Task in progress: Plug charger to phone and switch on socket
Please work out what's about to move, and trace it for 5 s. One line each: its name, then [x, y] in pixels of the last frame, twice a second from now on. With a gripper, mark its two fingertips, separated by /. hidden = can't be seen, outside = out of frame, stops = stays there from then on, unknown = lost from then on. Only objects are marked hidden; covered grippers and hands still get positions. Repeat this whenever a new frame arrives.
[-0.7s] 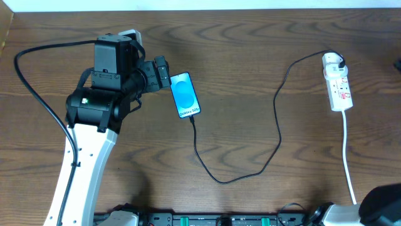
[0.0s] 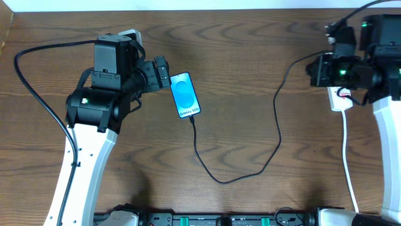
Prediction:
right gripper: [308, 70]/[312, 69] [303, 71]/[310, 69] [293, 73]/[315, 71] [284, 76]/[323, 72] [287, 70]/[326, 67] [293, 56]/[332, 55] [294, 97]/[333, 90] [289, 124]/[328, 115] [286, 128]/[324, 121] [288, 127]/[326, 121] [289, 127]/[327, 122]

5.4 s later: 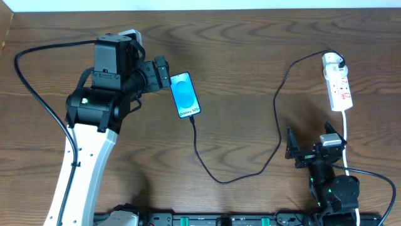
left gripper: [132, 82]/[169, 81] [132, 82]/[169, 81] [124, 80]/[162, 78] [120, 95]/[156, 94] [120, 115]/[154, 116] [119, 121]/[154, 122] stops

